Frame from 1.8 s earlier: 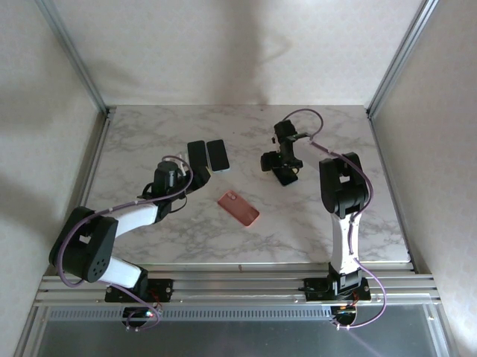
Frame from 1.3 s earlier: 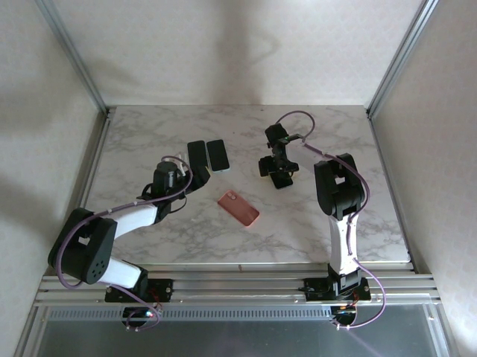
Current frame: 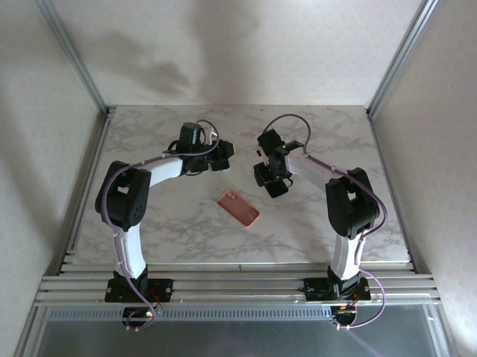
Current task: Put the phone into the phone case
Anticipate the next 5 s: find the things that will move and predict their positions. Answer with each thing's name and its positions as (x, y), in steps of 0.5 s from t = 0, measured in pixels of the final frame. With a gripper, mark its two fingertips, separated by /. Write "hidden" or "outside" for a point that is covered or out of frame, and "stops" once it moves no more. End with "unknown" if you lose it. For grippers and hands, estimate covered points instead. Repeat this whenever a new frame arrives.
black phone: (271, 179) (264, 187) (261, 189) (261, 189) (262, 189) (262, 190) (260, 190) (259, 173) (251, 180) (250, 183) (252, 184)
robot's left gripper: (227, 152)/(235, 150) (238, 167)/(245, 165) (244, 174)/(251, 173) (246, 181)/(251, 180) (249, 182)/(254, 181) (253, 182)/(254, 182) (252, 182)/(253, 181) (247, 168)/(247, 168) (236, 181)/(236, 181) stops
robot's right gripper: (263, 181)/(277, 175) (255, 189)/(269, 182) (252, 192)/(266, 184) (253, 192)/(267, 185) (253, 192)/(267, 185) (254, 193)/(268, 186) (255, 193)/(273, 184) (269, 202)/(288, 205) (263, 191)/(272, 198) (261, 188)/(267, 193) (260, 188)/(264, 192)

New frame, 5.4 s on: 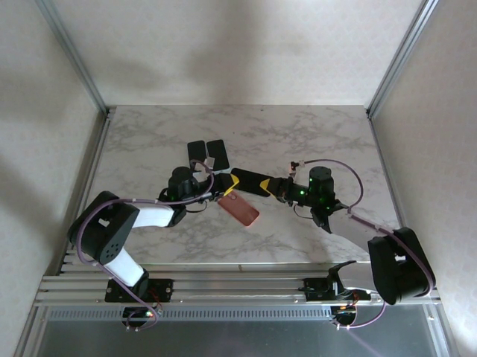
black phone: (251, 182) (250, 190) (250, 198) (252, 205) (254, 208) (256, 210) (255, 210) (249, 208) (245, 207) (241, 207) (238, 207)
robot's left gripper: (237, 183)/(238, 181) (235, 186)/(239, 181) (219, 182)/(224, 177) (214, 188)/(222, 184) (220, 191)/(227, 188) (222, 197)/(229, 194) (222, 208)/(229, 205) (219, 198)/(227, 195) (214, 196)/(221, 192) (216, 199)/(224, 195) (220, 199)/(227, 196)
robot's right gripper: (262, 186)/(262, 186) (260, 192)/(261, 192) (261, 198)/(261, 199) (258, 207)/(259, 208) (262, 209)/(262, 210) (264, 211)/(264, 212) (263, 211)/(263, 212) (256, 207)/(257, 207) (250, 206)/(251, 207) (248, 207)/(249, 208) (246, 207)/(247, 207)

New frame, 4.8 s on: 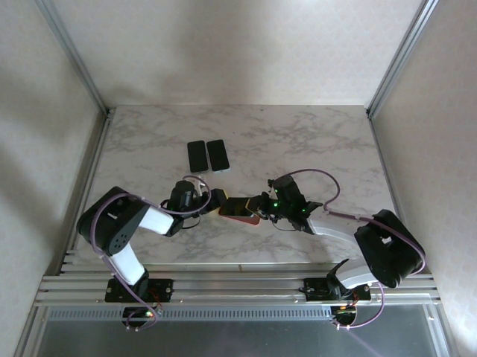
robot's right gripper: (247, 207)/(248, 208) (245, 206)/(246, 207) (243, 206)/(244, 207) (243, 207)/(246, 209) (240, 210)/(250, 216) (234, 207)/(250, 213) (234, 209)/(253, 216) (230, 209)/(255, 216) (231, 210)/(255, 216) (230, 210)/(255, 216) (234, 208)/(256, 212)

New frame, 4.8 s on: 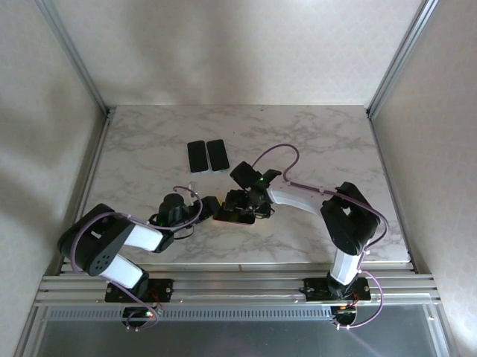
robot's right gripper: (231, 208)/(256, 214) (247, 220)/(259, 223) (245, 216)/(256, 218) (243, 214)/(254, 216) (244, 214)/(257, 216) (241, 213)/(254, 215) (242, 212)/(255, 214) (242, 212)/(256, 214) (241, 213)/(256, 215) (240, 213)/(254, 215) (237, 212)/(255, 215)

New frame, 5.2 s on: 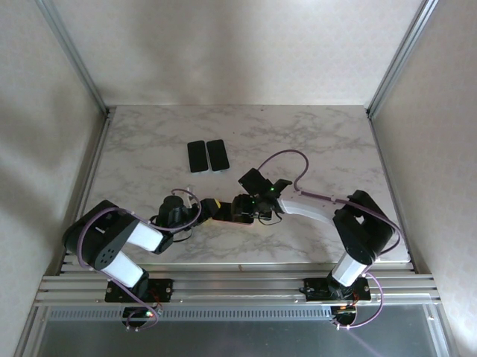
robot's right gripper: (237, 211)/(256, 214) (251, 219)/(251, 219) (253, 223)/(253, 223) (252, 222)/(252, 222) (251, 223)/(251, 223) (252, 225)/(252, 225) (251, 226)/(251, 226) (250, 224)/(250, 224) (244, 209)/(244, 209) (252, 201)/(252, 201) (252, 201)/(252, 201)

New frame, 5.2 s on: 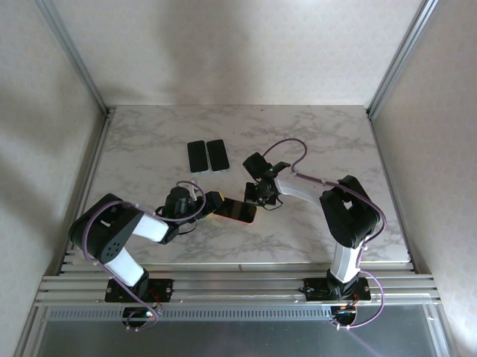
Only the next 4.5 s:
black phone: (236, 210) (236, 210) (236, 210) (235, 209) (233, 210) (230, 211) (231, 211) (236, 208) (245, 204) (246, 203)
pink phone case: (236, 210) (236, 210) (236, 210) (235, 210) (233, 210) (230, 211) (231, 211) (236, 209) (245, 204) (246, 203)
robot's left gripper: (214, 203)/(222, 198) (215, 203)/(223, 197) (215, 203)/(223, 197) (214, 202)/(222, 197) (213, 202)/(221, 197) (207, 208)/(214, 204) (210, 215)/(217, 212) (219, 208)/(224, 205) (233, 196)/(238, 193) (231, 194)/(236, 192)
robot's right gripper: (253, 203)/(253, 203) (255, 206)/(255, 206) (254, 207)/(254, 207) (254, 210)/(254, 210) (253, 209)/(253, 209) (241, 211)/(248, 212) (240, 210)/(247, 212) (243, 215)/(249, 216) (248, 214)/(254, 215) (251, 217)/(257, 218)

